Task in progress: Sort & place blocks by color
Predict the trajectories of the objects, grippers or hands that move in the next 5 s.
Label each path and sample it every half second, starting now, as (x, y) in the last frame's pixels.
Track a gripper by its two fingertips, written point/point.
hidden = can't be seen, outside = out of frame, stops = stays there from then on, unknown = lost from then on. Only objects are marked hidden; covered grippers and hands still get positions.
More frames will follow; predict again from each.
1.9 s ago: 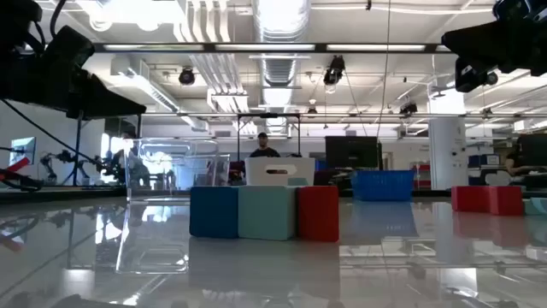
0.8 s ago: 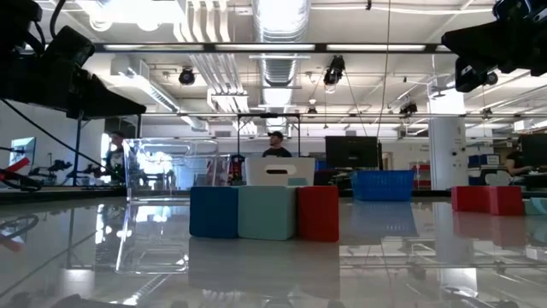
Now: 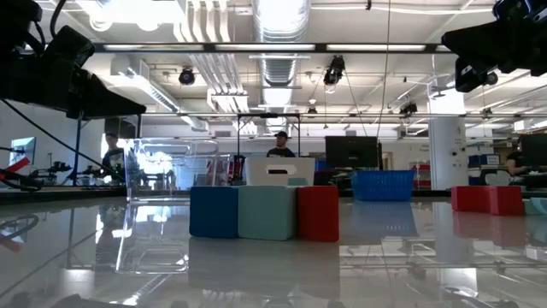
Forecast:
robot's left gripper: (142, 115)/(142, 115) (142, 115)/(142, 115) (147, 90)/(147, 90) (147, 54)/(147, 54) (167, 4)/(167, 4) (219, 7)/(219, 7) (230, 95)/(230, 95) (247, 156)/(249, 159) (251, 190)/(254, 201) (252, 194)/(256, 206) (252, 200)/(254, 206)
robot's right gripper: (441, 53)/(440, 54) (440, 54)/(440, 54) (440, 54)/(440, 54) (440, 52)/(440, 53) (440, 46)/(439, 46) (440, 43)/(439, 43) (439, 34)/(439, 35) stops

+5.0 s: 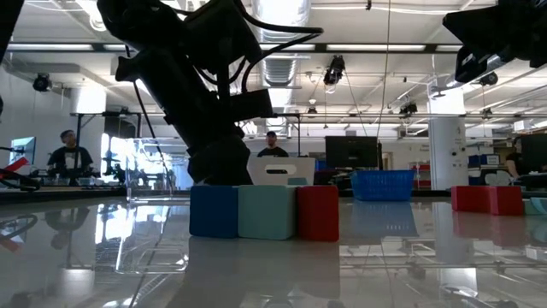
blue block: hidden (259, 175) (224, 130) (199, 119) (187, 159) (179, 184) (177, 191) stops
robot's left gripper: (252, 200)/(254, 206) (251, 167)/(252, 170) (223, 80)/(226, 79) (186, 137)/(191, 139) (182, 168)/(187, 171) (187, 157)/(194, 162) (220, 61)/(224, 56) (214, 21)/(217, 13) (208, 19)/(212, 11) stops
robot's right gripper: (439, 34)/(439, 34) (439, 34)/(439, 34) (439, 33)/(439, 34) (440, 32)/(439, 32) (440, 32)/(439, 32) (440, 32)/(439, 32) (438, 4)/(437, 5) (393, 10)/(393, 10) (357, 70)/(357, 70) (341, 112)/(341, 112) (324, 161)/(321, 162)

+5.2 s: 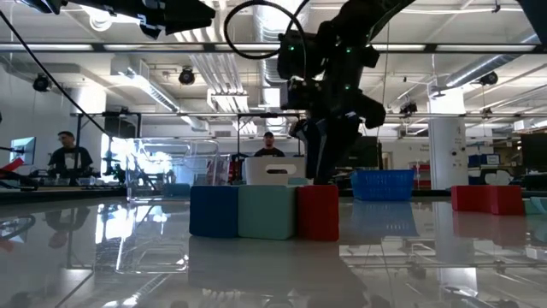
mint green block: (297, 190) (297, 190) (297, 190) (298, 183) (316, 150) (352, 136) hidden hidden hidden hidden hidden
robot's left gripper: (208, 21)/(211, 14) (208, 21)/(211, 15) (208, 21)/(212, 14) (208, 21)/(212, 14) (208, 21)/(212, 14) (208, 21)/(212, 14) (208, 20)/(212, 13) (209, 35)/(213, 25) (179, 100)/(187, 84) outside outside
robot's right gripper: (322, 175)/(311, 176) (316, 187)/(294, 182) (317, 206)/(298, 202) (311, 204)/(302, 202) (328, 152)/(323, 152) (370, 151)/(371, 150) (376, 177)/(378, 174) (370, 146)/(375, 146) (358, 92)/(360, 100) (353, 55)/(351, 66) (352, 51)/(349, 62)

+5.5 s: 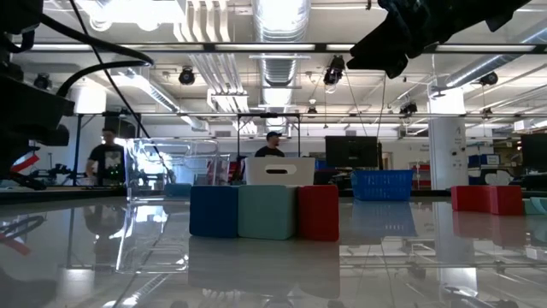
flat red block: hidden hidden (176, 43) (220, 2) (229, 16) (229, 19) (232, 19) (235, 26) (239, 30) (249, 41) (274, 62)
robot's left gripper: outside outside (156, 78)/(153, 78) outside (230, 13)/(232, 5) (231, 17)/(232, 8) (232, 20)/(234, 12) (234, 25)/(237, 17) (234, 25)/(237, 16) (228, 38)/(235, 25) (203, 25)/(209, 20)
robot's right gripper: (352, 52)/(349, 62) (352, 52)/(349, 62) (343, 45)/(339, 55) (306, 17)/(302, 29) outside/(265, 15) outside/(234, 19) outside/(231, 12) outside/(220, 19) (219, 4)/(218, 12) (232, 14)/(231, 21) (265, 64)/(265, 65)

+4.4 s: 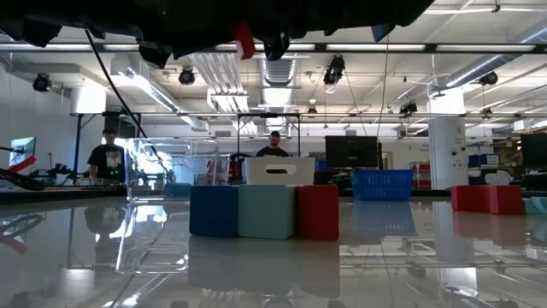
flat red block: (242, 35) (267, 57) (276, 90) (280, 158) hidden hidden hidden hidden hidden hidden hidden
robot's left gripper: (231, 33)/(237, 17) (211, 27)/(217, 21) (185, 19)/(192, 16) (168, 37)/(176, 36) (167, 37)/(176, 33) (187, 65)/(194, 48) (211, 29)/outside (212, 35)/outside (194, 51)/(200, 5) outside outside
robot's right gripper: (225, 11)/(224, 19) (257, 57)/(257, 59) (267, 88)/(269, 88) (272, 152)/(276, 153) (270, 140)/(281, 144) (284, 69)/(292, 81) (356, 21)/(355, 51) (425, 45)/(410, 71) (402, 57)/(400, 65) (391, 17)/(393, 26) (389, 12)/(391, 21)

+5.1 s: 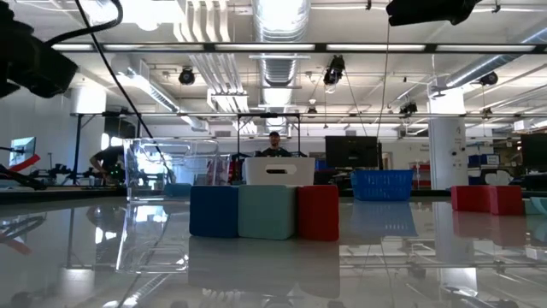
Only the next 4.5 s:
blue cube: hidden hidden hidden hidden hidden (129, 104) (145, 106) (172, 95) (203, 111) (188, 154)
robot's left gripper: outside outside outside outside outside (133, 111)/(138, 105) (138, 115)/(143, 109) (172, 100)/(177, 95) (198, 116)/(202, 116) (184, 156)/(189, 157)
robot's right gripper: (390, 12)/(392, 21) (390, 12)/(392, 21) (390, 12)/(392, 20) (390, 12)/(391, 20) (382, 17)/(382, 23) (355, 31)/(354, 36) (360, 32)/(359, 39) stops

